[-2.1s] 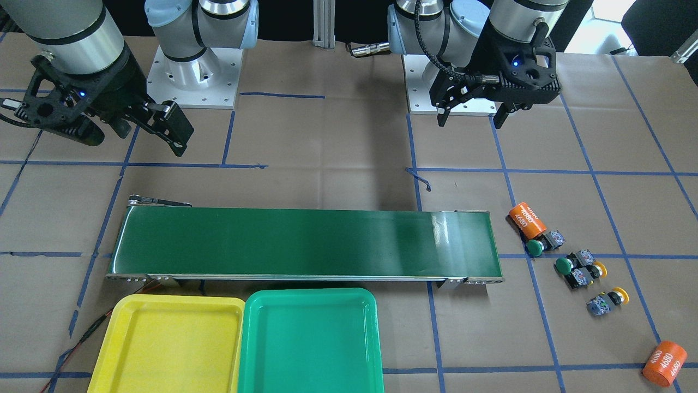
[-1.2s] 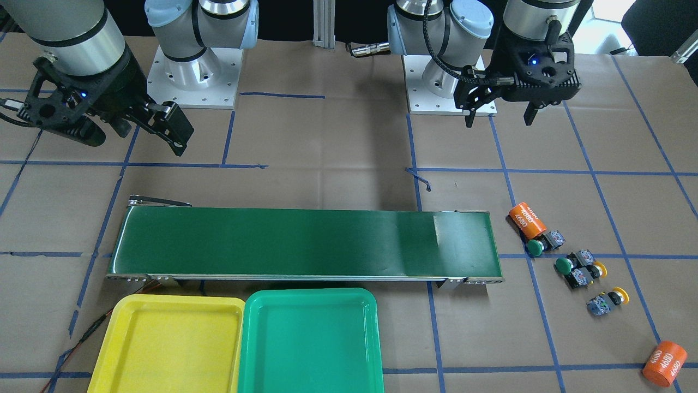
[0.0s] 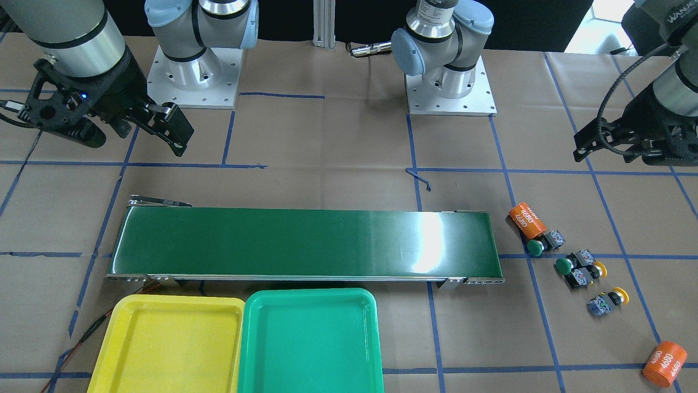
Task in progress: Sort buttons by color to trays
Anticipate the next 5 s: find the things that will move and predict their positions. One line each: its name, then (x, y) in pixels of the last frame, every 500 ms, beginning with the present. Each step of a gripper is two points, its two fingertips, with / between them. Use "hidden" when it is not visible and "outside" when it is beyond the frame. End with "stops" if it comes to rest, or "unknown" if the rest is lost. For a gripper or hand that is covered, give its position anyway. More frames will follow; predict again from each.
orange cylinder with white lettering: (528, 219) (528, 219) (528, 220) (529, 221) (529, 223) (525, 226) (520, 229) (515, 232) (491, 233) (468, 234) (445, 236)
robot's left gripper: (621, 160)/(575, 159) (601, 185)/(560, 183) (566, 210)/(534, 211) (543, 220)/(514, 222) (535, 221)/(511, 222) (539, 221)/(521, 222) (544, 224)/(524, 222) (519, 235)/(499, 223) (484, 241)/(473, 222) (467, 243)/(461, 222) (479, 250)/(466, 213)
robot's right gripper: (181, 151)/(130, 134) (182, 151)/(131, 134) (182, 151)/(131, 134) (182, 151)/(132, 134) (183, 151)/(132, 134) (183, 151)/(133, 135) (183, 151)/(133, 135) (184, 151)/(133, 134) (193, 144)/(139, 138) (202, 134)/(150, 148) (221, 118)/(187, 153)

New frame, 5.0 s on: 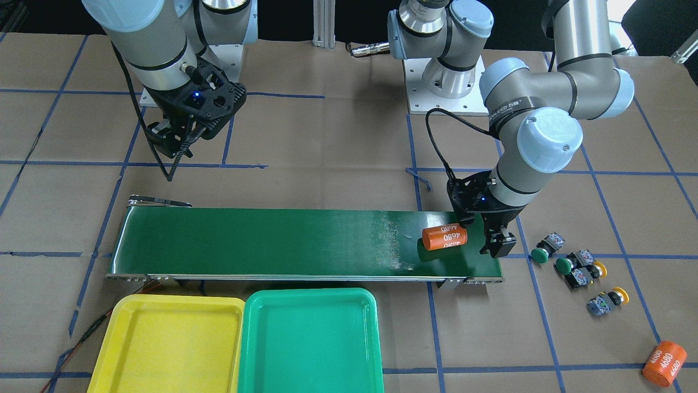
orange cylinder with white lettering: (444, 236) (423, 235) (401, 235) (380, 235) (357, 234) (334, 234) (312, 234) (290, 234) (267, 233) (244, 233) (220, 232)
green push button: (548, 248) (548, 248) (548, 248) (548, 248) (549, 248) (532, 245) (496, 240) (461, 236) (436, 237) (411, 238) (389, 237)
robot's left gripper: (482, 250)/(468, 213) (535, 251)/(509, 217) (564, 257)/(535, 227) (552, 267)/(525, 238) (549, 269)/(527, 245) (546, 259)/(535, 248) (525, 253)/(515, 241) (455, 245)/(450, 231) (431, 243)/(426, 225) (459, 254)/(444, 217) (554, 256)/(523, 224)
robot's right gripper: (222, 117)/(189, 153) (224, 116)/(208, 158) (207, 126)/(199, 169) (204, 127)/(196, 171) (206, 137)/(199, 180) (207, 151)/(197, 191) (209, 142)/(198, 183) (211, 142)/(199, 183) (213, 142)/(202, 183) (218, 141)/(209, 182) (225, 144)/(217, 186)

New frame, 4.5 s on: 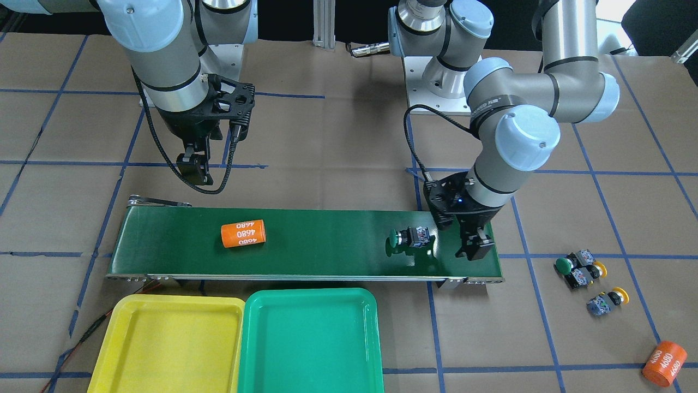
orange cylinder with white lettering: (243, 233) (220, 232) (197, 231) (173, 231) (150, 230) (126, 230) (99, 236) (69, 251) stops
green push button: (410, 238) (388, 237) (366, 237) (344, 236) (322, 236) (300, 237) (281, 240) (266, 247) (289, 296) (306, 336) (313, 360)
robot's left gripper: (462, 254)/(446, 218) (556, 256)/(524, 224) (587, 260)/(554, 231) (577, 264)/(547, 235) (575, 270)/(545, 241) (570, 269)/(541, 241) (572, 272)/(543, 243) (571, 274)/(543, 246) (562, 270)/(535, 241) (561, 267)/(534, 239) (567, 272)/(542, 243)
robot's right gripper: (219, 141)/(209, 182) (225, 145)/(217, 186) (255, 175)/(248, 215) (315, 202)/(310, 239) (325, 212)/(321, 249) (303, 224)/(300, 254) (280, 235)/(278, 253) (264, 241)/(261, 258) (277, 282)/(273, 300) (308, 318)/(302, 345) (300, 273)/(289, 319)

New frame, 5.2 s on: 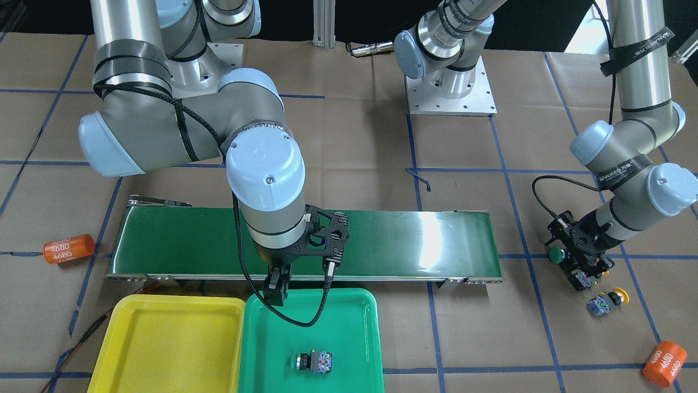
green push button: (568, 252) (567, 247) (556, 240) (514, 236) (470, 239) (430, 241) (407, 241) (384, 241) (361, 241) (338, 241) (315, 240)
robot's left gripper: (567, 270)/(546, 244) (565, 262)/(554, 249) (550, 250)/(539, 237) (489, 242)/(481, 226) (441, 246)/(437, 229) (468, 258)/(455, 220) (563, 265)/(533, 230) (616, 278)/(582, 244) (618, 283)/(587, 250) (604, 285)/(576, 253) (597, 288)/(571, 257)
robot's right gripper: (293, 248)/(282, 295) (280, 198)/(269, 243) (273, 175)/(265, 218) (270, 177)/(267, 220) (271, 187)/(267, 228) (271, 187)/(266, 228) (272, 187)/(266, 228) (272, 187)/(267, 228) (275, 187)/(268, 228) (286, 199)/(276, 240) (305, 221)/(294, 260)

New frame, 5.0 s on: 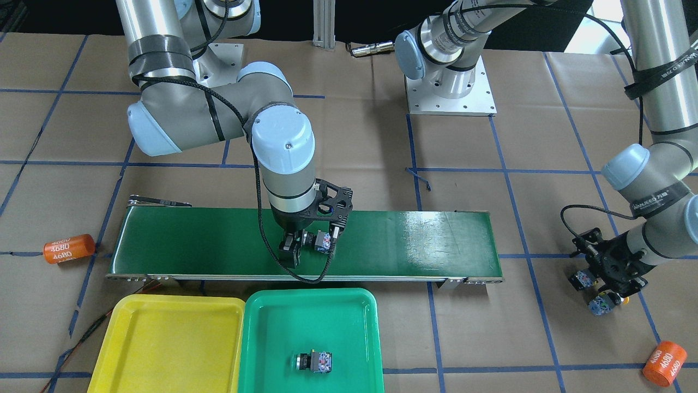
green push button: (313, 240) (292, 240) (273, 243) (256, 252) (251, 283) (265, 330) (286, 373) (291, 383) stops
yellow push button: (588, 275) (588, 275) (584, 274) (569, 270) (522, 259) (471, 245) (446, 237) (422, 235) (401, 234) (380, 234) (359, 233)
robot's left gripper: (597, 288)/(571, 257) (593, 287)/(574, 264) (590, 284)/(578, 270) (584, 283)/(572, 268) (518, 274)/(511, 257) (467, 253)/(464, 235) (464, 250)/(459, 221) (534, 261)/(514, 223) (607, 275)/(576, 240) (634, 302)/(600, 267) (629, 314)/(598, 279)
robot's right gripper: (306, 222)/(295, 260) (294, 221)/(284, 258) (265, 232)/(257, 258) (244, 243)/(240, 257) (240, 270)/(235, 286) (249, 335)/(245, 354) (266, 343)/(260, 385) (264, 317)/(255, 371) (256, 234)/(249, 284) (257, 196)/(250, 242) (261, 201)/(253, 245)

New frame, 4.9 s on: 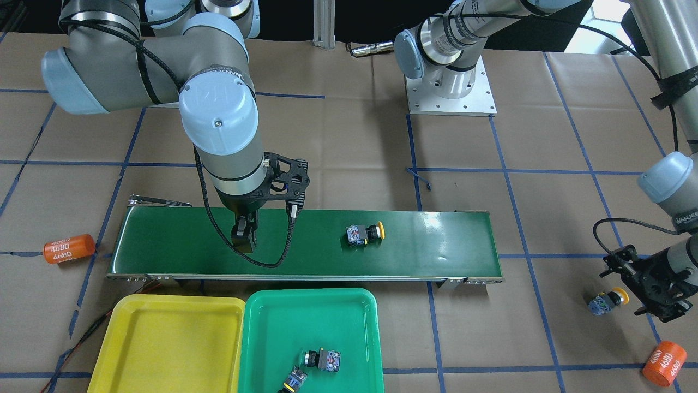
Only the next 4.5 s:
yellow push button: (365, 234) (343, 233) (322, 232) (300, 232) (276, 235) (238, 257) (200, 279) (176, 300) (172, 319) (167, 337)
yellow push button: (607, 301) (607, 301) (598, 298) (564, 288) (531, 277) (499, 260) (466, 244) (438, 235) (416, 234) (394, 234)
robot's left gripper: (634, 312)/(602, 277) (617, 316)/(589, 283) (608, 311)/(592, 292) (592, 309)/(582, 293) (523, 285)/(516, 268) (472, 250)/(468, 233) (470, 245)/(464, 218) (526, 266)/(504, 227) (616, 296)/(578, 259) (696, 342)/(647, 307)
robot's right gripper: (259, 200)/(252, 243) (276, 205)/(269, 247) (300, 206)/(296, 244) (299, 215)/(299, 252) (277, 226)/(275, 257) (248, 240)/(246, 258) (209, 258)/(204, 277) (165, 315)/(157, 337) (157, 311)/(138, 358) (177, 242)/(160, 291)

